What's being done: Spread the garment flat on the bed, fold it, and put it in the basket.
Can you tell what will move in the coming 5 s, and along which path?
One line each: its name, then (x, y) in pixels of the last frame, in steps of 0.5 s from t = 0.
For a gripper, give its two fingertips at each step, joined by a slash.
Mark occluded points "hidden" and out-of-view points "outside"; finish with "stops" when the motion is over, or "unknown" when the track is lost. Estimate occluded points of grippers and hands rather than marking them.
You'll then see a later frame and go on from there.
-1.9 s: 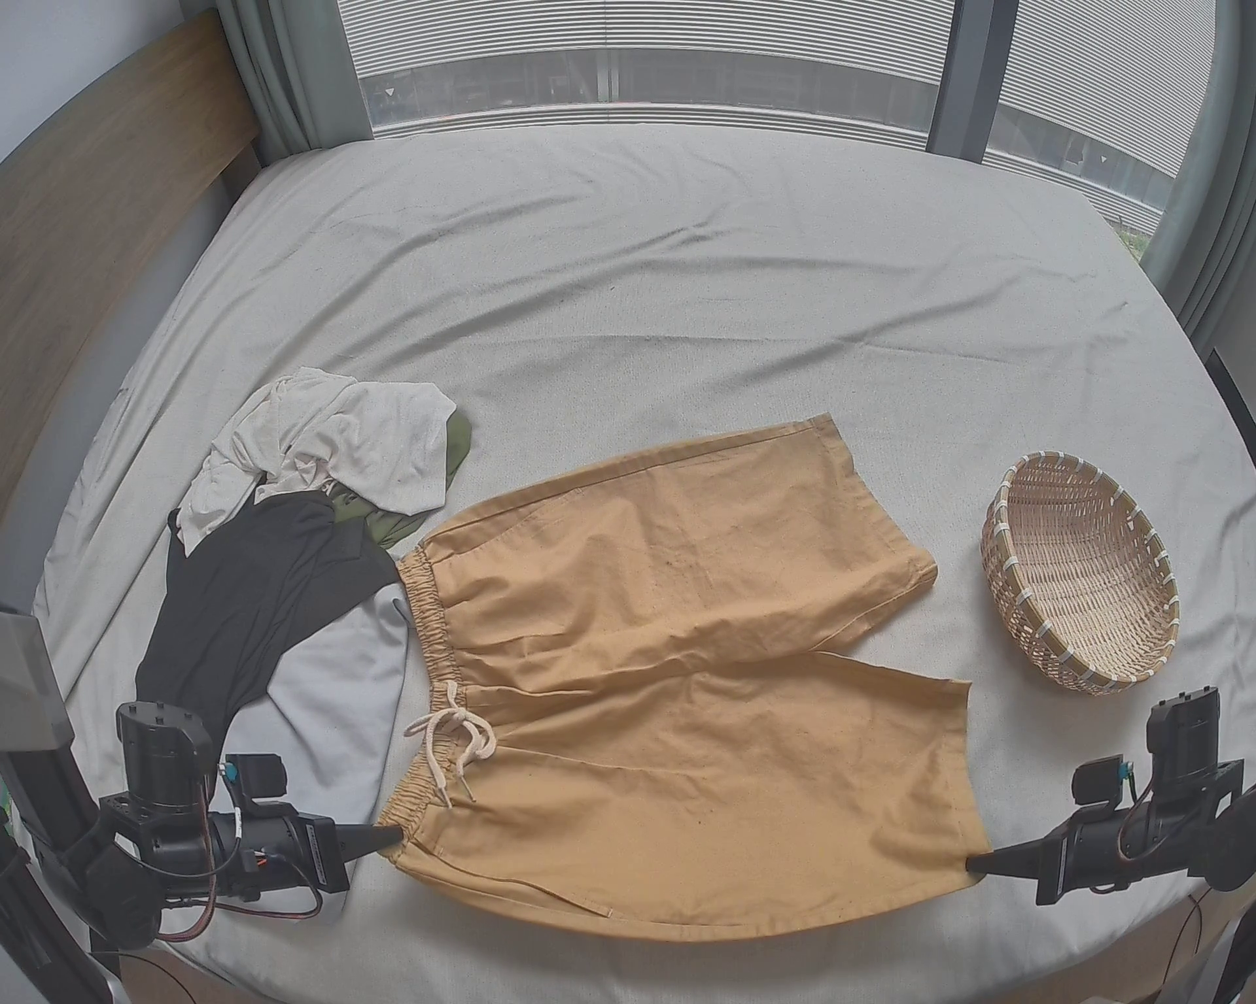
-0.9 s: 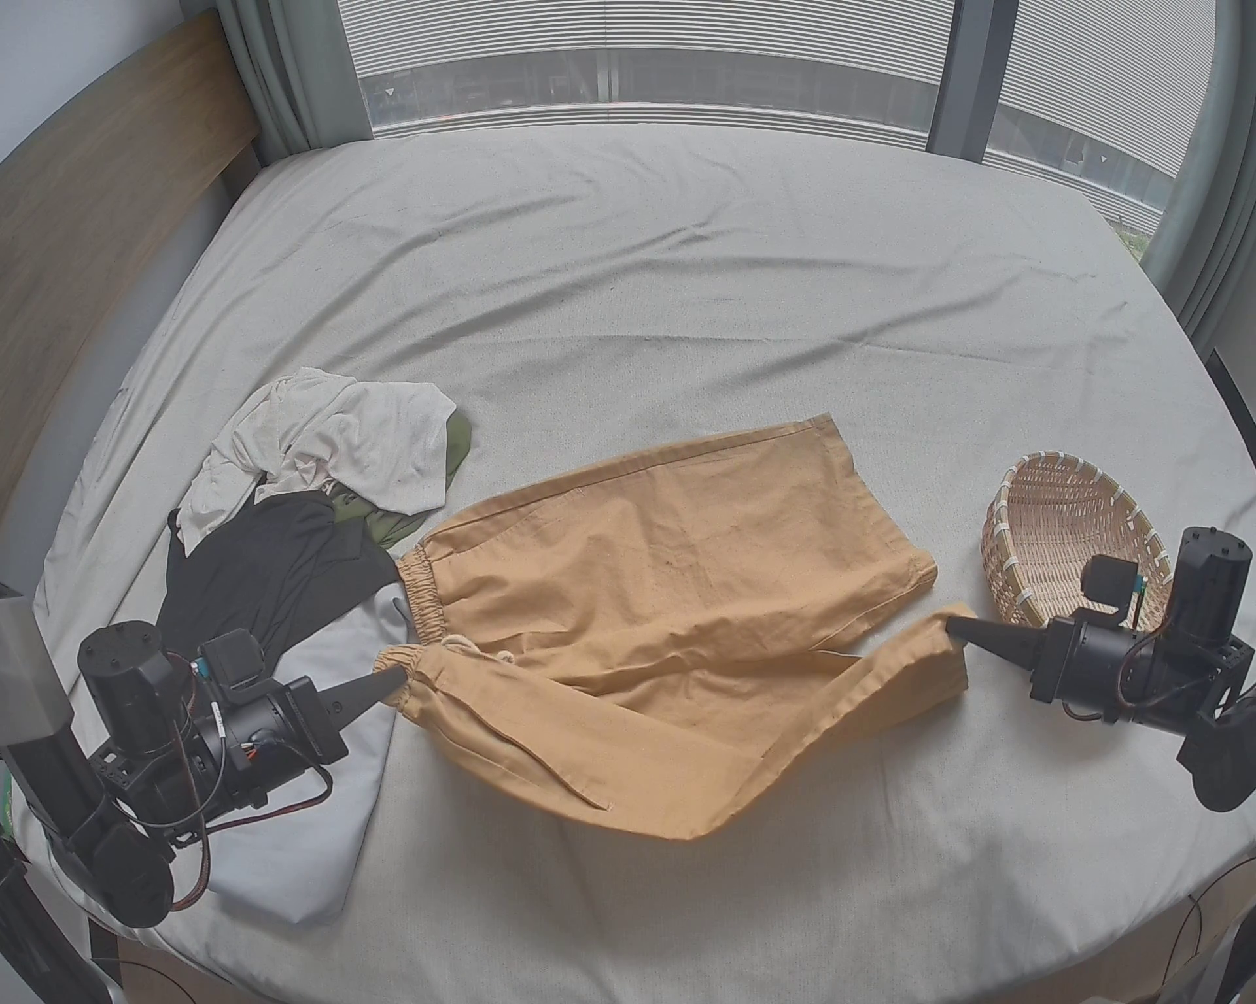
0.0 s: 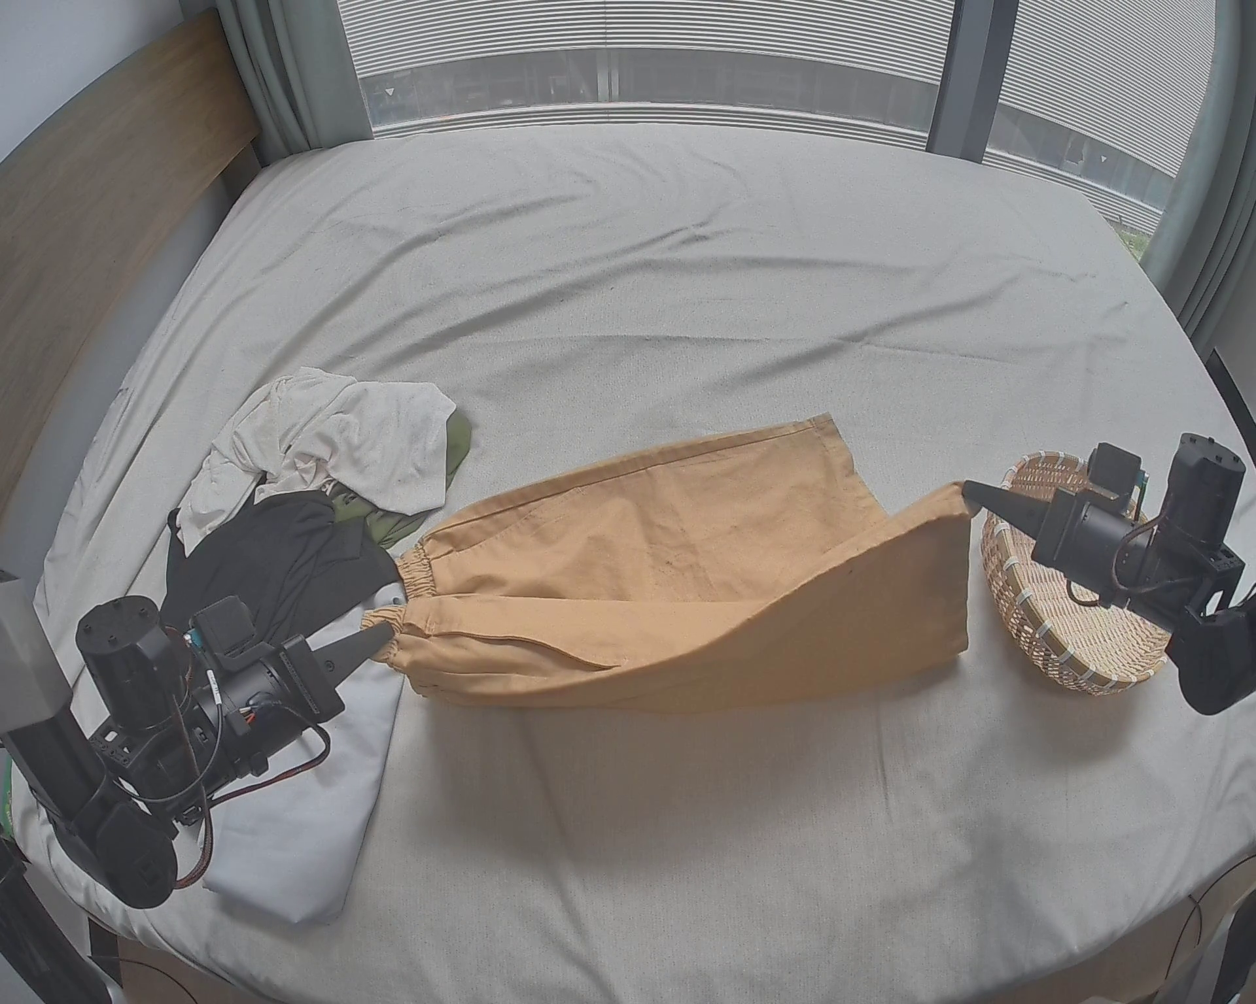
robot's left gripper: (383, 629)/(386, 627) (378, 614)/(382, 612) (372, 612)/(375, 610) (369, 607)/(373, 604) (373, 589)/(376, 586) (384, 581)/(388, 578) (348, 575)/(398, 530) (359, 583)/(410, 539) (389, 625)/(439, 591) (398, 632)/(450, 600) (397, 634)/(449, 603)
robot's right gripper: (968, 478)/(970, 479) (957, 425)/(960, 427) (945, 391)/(948, 393) (922, 389)/(925, 390) (904, 389)/(907, 390) (894, 388)/(896, 390) (861, 360)/(906, 384) (873, 421)/(919, 448) (911, 512)/(956, 536) (886, 575)/(933, 594) (871, 601)/(917, 626)

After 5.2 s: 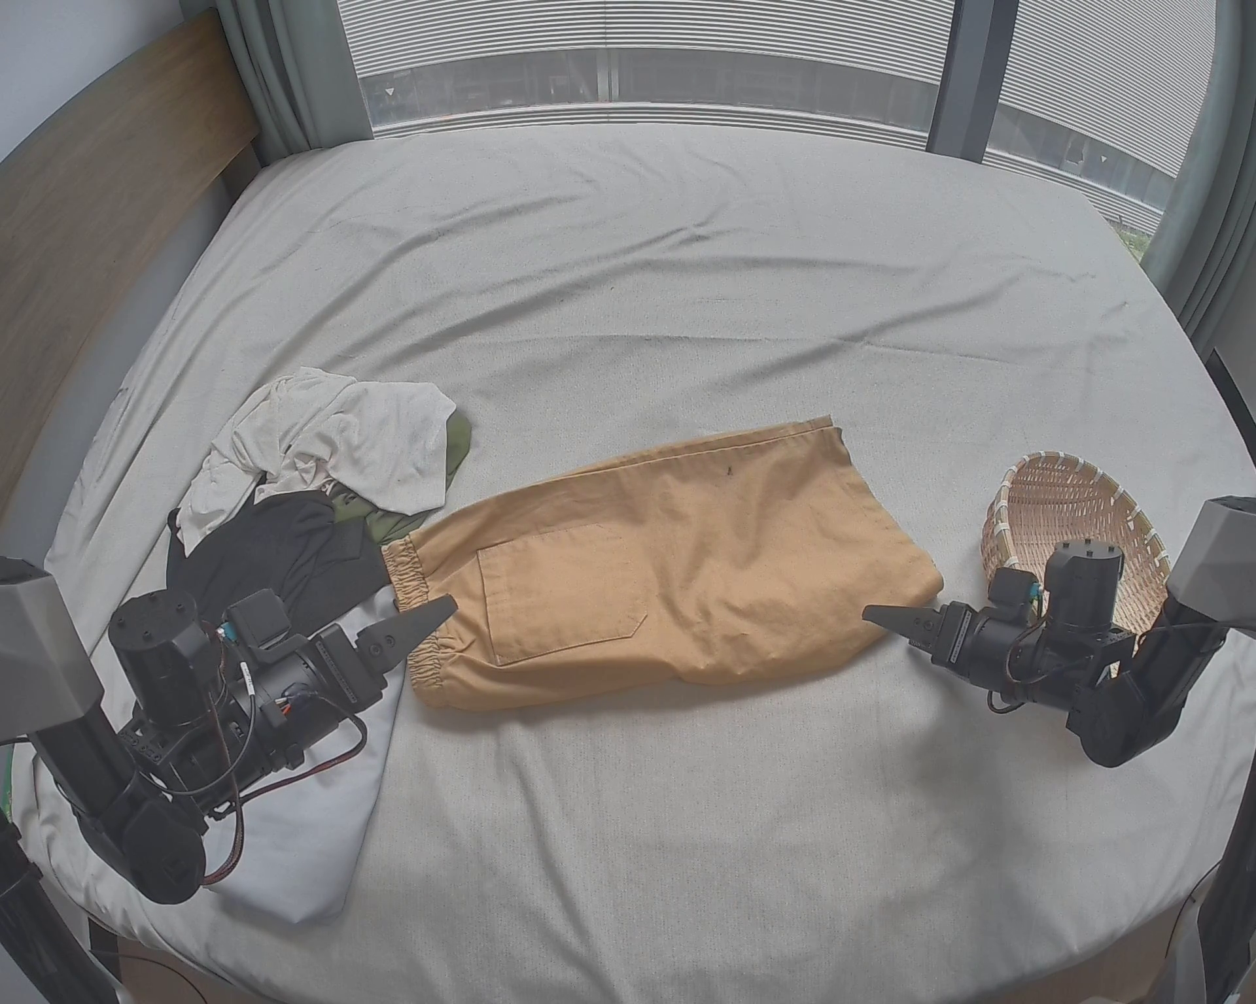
tan shorts: (667, 573) (667, 573) (667, 573) (666, 575) (665, 576) (673, 596) (709, 631) (712, 639) (716, 647) stops
robot's left gripper: (397, 635)/(449, 603) (397, 635)/(449, 604) (397, 634)/(449, 603) (397, 635)/(450, 604) (386, 637)/(438, 603) (388, 648)/(440, 615) (404, 675)/(458, 644) (423, 693)/(481, 664) (427, 698)/(486, 670) (429, 697)/(488, 668) (442, 707)/(502, 679)
robot's right gripper: (867, 608)/(913, 633) (858, 588)/(902, 616) (850, 554)/(886, 584) (844, 550)/(876, 578) (847, 589)/(850, 590) (872, 605)/(875, 606) (914, 665)/(917, 666) (905, 676)/(939, 679) (925, 711)/(978, 712) (984, 628)/(1029, 630) (950, 488)/(993, 504)

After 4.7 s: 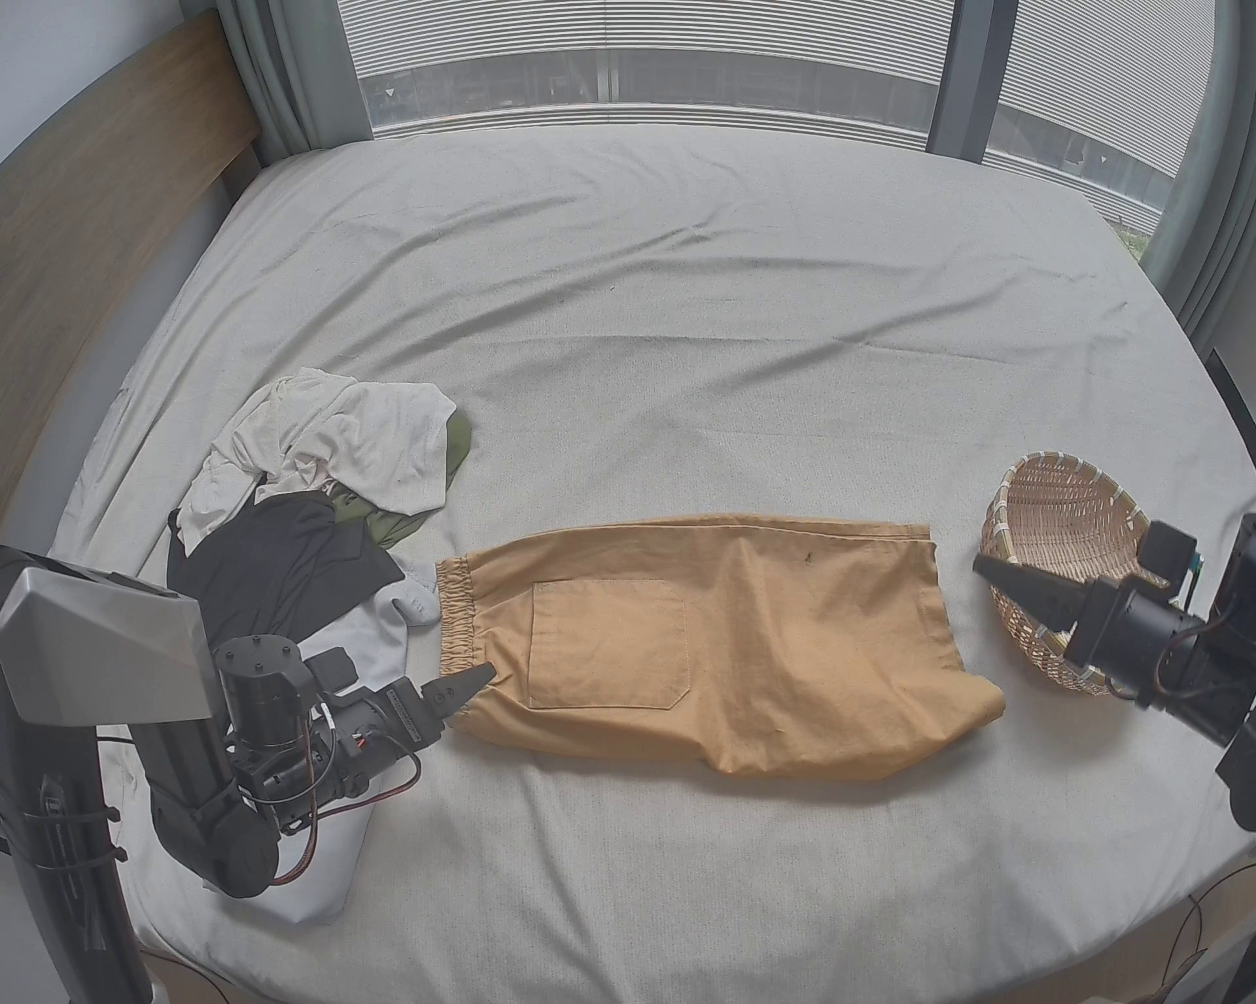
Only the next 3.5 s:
tan shorts: (716, 649) (716, 649) (716, 649) (712, 654) (679, 668) (628, 682) (600, 691) (583, 696)
robot's left gripper: (431, 699)/(490, 669) (456, 704)/(515, 673) (482, 665)/(534, 628) (492, 648)/(498, 642) (436, 667)/(443, 662) (366, 680)/(372, 674) (329, 677)/(334, 671) (402, 663)/(408, 658)
robot's right gripper: (980, 538)/(1024, 549) (950, 480)/(992, 497) (946, 487)/(989, 503) (940, 499)/(984, 514) (926, 517)/(973, 530) (911, 540)/(960, 549) (898, 548)/(948, 555) (891, 556)/(942, 562)

